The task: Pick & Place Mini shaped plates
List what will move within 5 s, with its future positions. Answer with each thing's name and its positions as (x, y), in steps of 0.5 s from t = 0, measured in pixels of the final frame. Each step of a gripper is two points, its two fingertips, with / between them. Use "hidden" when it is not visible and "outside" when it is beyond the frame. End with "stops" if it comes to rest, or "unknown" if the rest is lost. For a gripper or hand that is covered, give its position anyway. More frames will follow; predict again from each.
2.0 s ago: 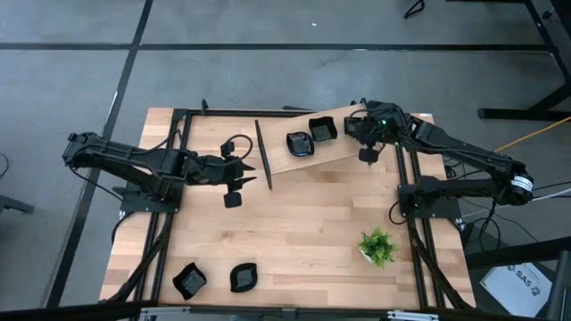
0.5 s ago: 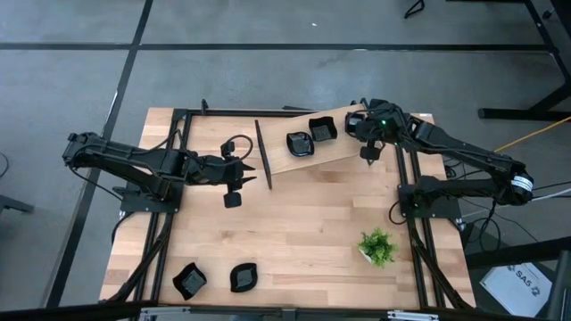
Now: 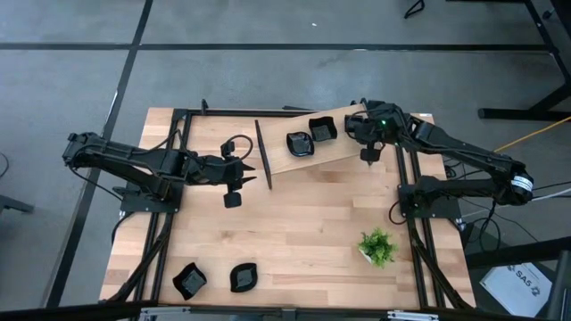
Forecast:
black wavy-edged plate: (189, 281) (189, 281) (189, 281) (189, 281) (189, 281) (189, 281) (189, 281) (189, 281) (191, 281) (197, 278) (223, 266)
robot's left gripper: (256, 170)/(256, 177) (256, 170)/(256, 177) (256, 175)/(257, 182) (247, 202)/(247, 207) (225, 257)/(225, 260) (202, 280)/(205, 283) (199, 290)/(202, 295) (199, 289)/(203, 294) (199, 286)/(202, 290) (205, 294)/(205, 294) (231, 265)/(231, 266)
robot's right gripper: (354, 126)/(354, 125) (354, 128)/(355, 126) (347, 139)/(348, 132) (338, 176)/(337, 166) (331, 205)/(328, 194) (328, 217)/(324, 206) (326, 222)/(322, 211) (325, 221)/(322, 210) (325, 221)/(322, 210) (325, 221)/(322, 210) (320, 225)/(316, 214)

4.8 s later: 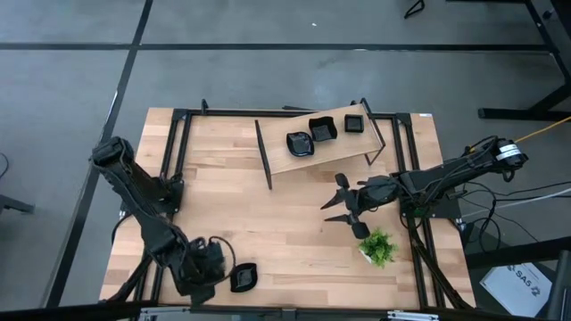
black wavy-edged plate: (204, 274) (250, 254) (282, 241) (288, 240) (287, 237) (286, 235) (284, 232) (285, 228) (288, 225) (297, 216) (316, 185)
robot's left gripper: (215, 279)/(215, 279) (256, 254)/(256, 254) (274, 244)/(274, 244) (282, 243)/(281, 243) (277, 239)/(277, 239) (273, 241)/(273, 241) (277, 239)/(277, 239) (279, 234)/(279, 234) (279, 232)/(279, 233) (286, 216)/(284, 222) (274, 199)/(272, 205)
robot's right gripper: (324, 221)/(321, 209) (314, 236)/(308, 226) (302, 228)/(296, 218) (292, 236)/(285, 227) (292, 237)/(285, 229) (290, 235)/(284, 227) (287, 234)/(280, 226) (291, 237)/(285, 229) (289, 234)/(288, 233) (294, 230)/(294, 230) (319, 198)/(318, 197)

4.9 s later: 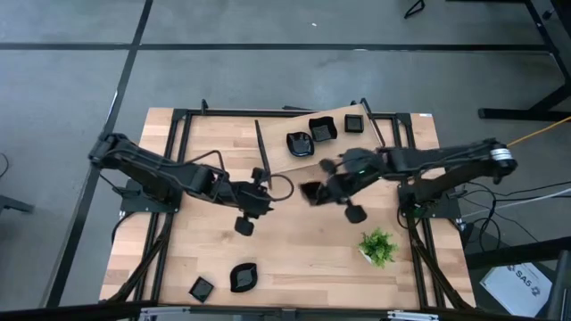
black wavy-edged plate: (313, 193) (327, 155) (327, 130) stops
robot's left gripper: (276, 202)/(274, 208) (268, 188)/(267, 194) (262, 191)/(261, 198) (260, 193)/(260, 199) stops
robot's right gripper: (313, 208)/(313, 207) (331, 169)/(331, 168) (323, 143)/(323, 142) (318, 133)/(318, 133) (322, 134)/(322, 133) (322, 134)/(322, 133) (322, 138)/(322, 130) (338, 151)/(337, 141) (342, 170)/(341, 161) (352, 191)/(350, 185) (360, 193)/(358, 186)

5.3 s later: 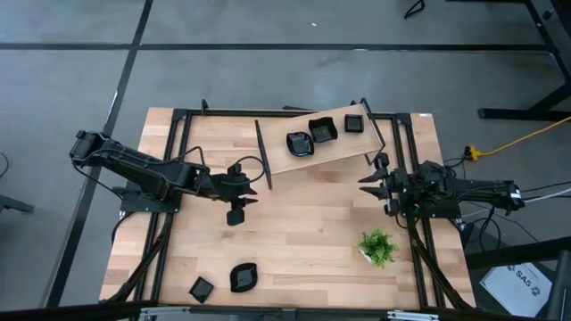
robot's left gripper: (258, 195)/(258, 201) (257, 200)/(257, 206) (250, 217)/(249, 222) (239, 233)/(238, 239) (234, 247)/(233, 254) (236, 261)/(234, 267) (242, 275)/(241, 282) (235, 286)/(234, 294) (237, 293)/(236, 300) (244, 295)/(242, 302) (243, 293)/(241, 299)
robot's right gripper: (359, 189)/(358, 183) (358, 180)/(358, 174) (358, 175)/(359, 169) stops

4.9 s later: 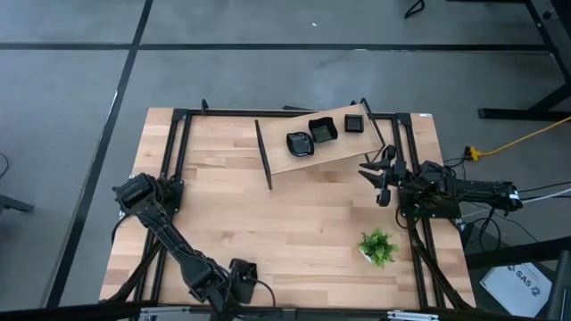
black leaf-shaped plate: (244, 277) (244, 278) (246, 275) (249, 267) (255, 252) (264, 224) (279, 191) (292, 160) (299, 140) stops
robot's left gripper: (245, 295)/(242, 301) (240, 289)/(239, 294) (241, 290)/(240, 294) (244, 281)/(244, 281) (250, 267)/(250, 267) (258, 240)/(258, 240) (271, 206)/(271, 206) (280, 169)/(280, 169) (286, 146)/(286, 146) (288, 149)/(288, 149) (286, 143)/(285, 143)

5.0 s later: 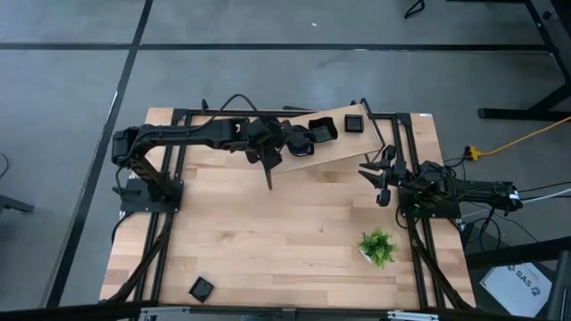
robot's left gripper: (286, 143)/(285, 143) (286, 143)/(286, 143) (286, 144)/(286, 144) (287, 144)/(285, 145) (289, 150)/(287, 154) (278, 183)/(277, 187) (256, 230)/(255, 234) (237, 260)/(237, 264) (211, 289)/(213, 293) (209, 302)/(212, 305) (210, 294)/(214, 297)

